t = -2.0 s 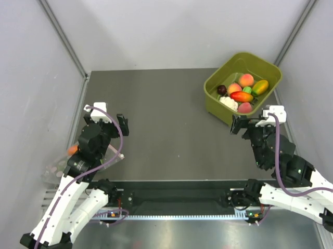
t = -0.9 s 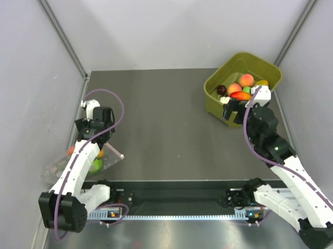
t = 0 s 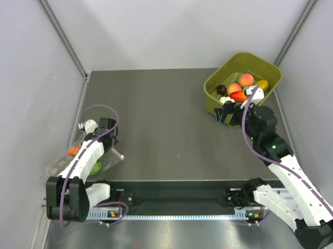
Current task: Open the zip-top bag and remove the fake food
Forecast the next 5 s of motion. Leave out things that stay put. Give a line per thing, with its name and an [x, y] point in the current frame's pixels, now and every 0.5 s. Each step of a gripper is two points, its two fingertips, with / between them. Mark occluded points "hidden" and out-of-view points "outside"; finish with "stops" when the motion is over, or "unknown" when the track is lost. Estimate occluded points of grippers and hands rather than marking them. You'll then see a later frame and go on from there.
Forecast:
clear dotted zip-top bag: [82, 160] [82, 160] [82, 160] [82, 160] [82, 160] [81, 160] [97, 155] [131, 136] [145, 127] [147, 126] [150, 127]
yellow toy mango: [96, 151] hidden [92, 151] hidden [91, 148] [90, 148] hidden [139, 127] [156, 117] [157, 119] [158, 121]
toy orange: [75, 151] [74, 153] [74, 153] [74, 153] [75, 153] [74, 153] [87, 146] hidden [146, 119] [148, 120] [149, 120]
green toy watermelon: [94, 167] [93, 169] [93, 169] [93, 170] [92, 172] [91, 173] [106, 162] [139, 140] [152, 131] [152, 134] [155, 136]
robot's left gripper: [95, 156]/[108, 145] [103, 154]/[106, 153] [112, 144]/[112, 144] [109, 152]/[118, 147] [108, 163]/[119, 154] [115, 158]/[115, 158] [126, 145]/[126, 145] [163, 122]/[163, 122] [166, 107]/[166, 107] [170, 115]/[170, 115] [168, 112]/[168, 112]
robot's right gripper: [216, 108]/[235, 106] [217, 108]/[236, 106] [218, 108]/[237, 106] [216, 108]/[235, 106] [216, 109]/[234, 107] [217, 110]/[235, 107] [216, 110]/[234, 108] [210, 112]/[228, 109] [179, 130]/[193, 120] [162, 123]/[177, 113] [165, 118]/[170, 115]

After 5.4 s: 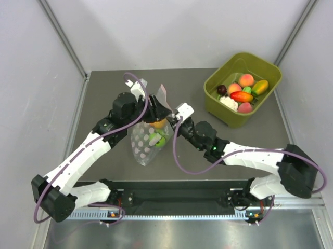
clear dotted zip-top bag: [151, 128] [172, 140] [173, 152] [172, 157] [172, 157] [172, 156] [172, 155] [173, 155] [175, 154] [183, 148] [188, 140]
yellow toy mango: [158, 122] [168, 132] [168, 148] [168, 154] [167, 154] [167, 153] [167, 153] [167, 153] [170, 152] [178, 143] [184, 137]
toy orange: [150, 119] [164, 131] [161, 149] [159, 158] [159, 158] [158, 157] [158, 156] [158, 157] [161, 155] [169, 145] [174, 144]
green toy watermelon: [158, 139] [180, 149] [188, 154] [188, 159] [188, 158] [188, 157] [187, 155] [188, 156] [190, 156] [198, 148] [202, 138]
robot's left gripper: [164, 112]/[171, 111] [154, 101]/[167, 109] [172, 113]/[176, 130] [178, 120]/[181, 133] [180, 122]/[183, 133] [181, 120]/[184, 130] [182, 120]/[184, 129] [184, 122]/[185, 127] [184, 126]/[184, 128] [180, 127]/[181, 129] [173, 126]/[174, 128]
robot's right gripper: [166, 117]/[166, 117] [169, 122]/[169, 122] [173, 139]/[173, 139] [172, 141]/[172, 141] [171, 139]/[171, 139] [172, 139]/[172, 139] [172, 140]/[172, 140] [172, 140]/[172, 140] [177, 138]/[177, 138] [184, 131]/[184, 131] [193, 122]/[193, 122]

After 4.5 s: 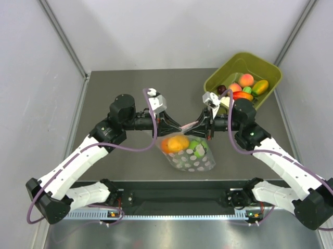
clear dotted zip-top bag: [183, 148] [188, 140] [190, 132] [186, 125] [187, 125] [192, 127] [195, 130] [197, 130] stops
yellow toy mango: [178, 143] [184, 137] [186, 129] [183, 123] [185, 121] [191, 124] [195, 128] [198, 126] [198, 124] stops
toy orange: [169, 145] [174, 144] [177, 141] [175, 136] [177, 134] [181, 135] [183, 135] [184, 133] stops
green toy watermelon: [198, 148] [202, 138] [203, 128] [197, 120] [195, 118] [203, 126] [208, 132] [208, 129] stops
robot's left gripper: [181, 127]/[181, 129] [174, 126]/[174, 128] [166, 130]/[166, 132] [161, 130]/[161, 132] [166, 133]/[167, 134] [169, 128]/[170, 129] [174, 134]/[174, 136] [171, 130]/[172, 131] [175, 134]/[175, 135] [175, 135]/[176, 136] [175, 135]/[179, 141]
robot's right gripper: [184, 131]/[184, 131] [192, 123]/[192, 123] [193, 113]/[193, 113] [192, 102]/[192, 102] [191, 102]/[194, 99] [196, 115]/[207, 111] [189, 122]/[199, 120] [217, 123]/[228, 124] [192, 128]/[202, 128] [188, 125]/[198, 125] [194, 124]/[194, 124]

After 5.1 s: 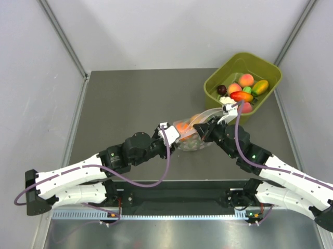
clear dotted zip-top bag: [198, 129] [199, 131] [200, 133] [199, 132] [196, 128] [182, 118] [185, 130] [186, 132] [185, 133] [182, 132] [179, 133]
yellow toy mango: [197, 122] [198, 124] [201, 128] [201, 130] [197, 125] [186, 121] [195, 134] [194, 134] [193, 134] [192, 135] [188, 133]
toy orange: [183, 131] [185, 132] [184, 137] [185, 137] [185, 134] [170, 128] [181, 137] [181, 137] [181, 138] [181, 138] [177, 141]
green toy watermelon: [207, 128] [209, 128] [212, 129] [209, 127] [206, 124] [180, 109] [191, 118] [193, 120] [193, 120] [191, 120] [185, 119]
robot's left gripper: [173, 133]/[180, 144] [183, 119]/[196, 134] [192, 119]/[205, 133] [190, 112]/[201, 123] [192, 116]/[192, 116] [168, 100]/[168, 100] [177, 126]/[177, 126] [181, 127]/[181, 127] [182, 129]/[182, 129] [185, 133]/[185, 133] [190, 137]/[190, 137]
robot's right gripper: [194, 125]/[194, 125] [197, 131]/[197, 131] [201, 135]/[201, 135] [202, 140]/[202, 140] [201, 136]/[201, 136] [200, 122]/[200, 122] [204, 142]/[205, 142] [209, 131]/[217, 127] [186, 136]/[194, 133] [195, 136]/[205, 135] [187, 136]/[198, 133]

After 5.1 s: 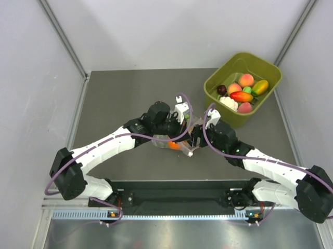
clear dotted zip-top bag: [178, 134] [173, 136] [170, 136] [169, 135] [168, 135] [169, 135] [169, 134] [170, 132] [171, 131] stops
yellow toy mango: [187, 133] hidden hidden hidden hidden [175, 137] [176, 136] [178, 133] [180, 130] stops
toy orange: [176, 142] [170, 145] [168, 145] [168, 143] [167, 143] [165, 143] [165, 142] [167, 139] [168, 139] stops
green toy watermelon: [184, 119] hidden hidden [173, 122] [170, 123] [170, 124] [171, 124] [171, 122] stops
robot's left gripper: [191, 138]/[191, 138] [192, 140]/[192, 140] [189, 138]/[189, 138] [184, 133]/[184, 133] [166, 115]/[179, 122] [139, 128]/[154, 128] [145, 130]/[154, 130] [144, 128]/[156, 128] [145, 127]/[158, 127] [145, 129]/[159, 130] [146, 129]/[160, 131]
robot's right gripper: [184, 137]/[195, 133] [178, 139]/[186, 136] [176, 137]/[184, 133] [175, 134]/[184, 132] [177, 137]/[187, 136] [176, 137]/[185, 135] [172, 141]/[180, 137] [176, 140]/[185, 139] [176, 141]/[185, 141] [180, 132]/[190, 131] [179, 134]/[189, 134]

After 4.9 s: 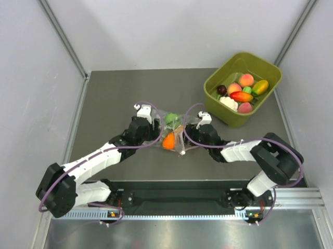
clear dotted zip-top bag: [173, 132] [173, 128] [170, 122] [171, 123] [175, 130] [179, 131] stops
yellow toy mango: [180, 132] [179, 127] [176, 121] [177, 120] [184, 129] [193, 136] [200, 144] [207, 146] [212, 150] [216, 153] [217, 155]
toy orange: [170, 141] [170, 138] [171, 132] [171, 133] [172, 138] [176, 137] stops
green toy watermelon: [172, 120] [169, 118] [164, 113] [165, 113] [174, 119] [176, 122] stops
robot's right gripper: [179, 135]/[190, 135] [176, 129]/[188, 129] [170, 118]/[183, 118] [173, 118]/[180, 118] [186, 131]/[193, 132] [195, 136]/[202, 136] [202, 144]/[209, 143] [216, 137]/[216, 137] [213, 137]/[221, 137] [208, 142]/[224, 143] [208, 150]/[224, 151]

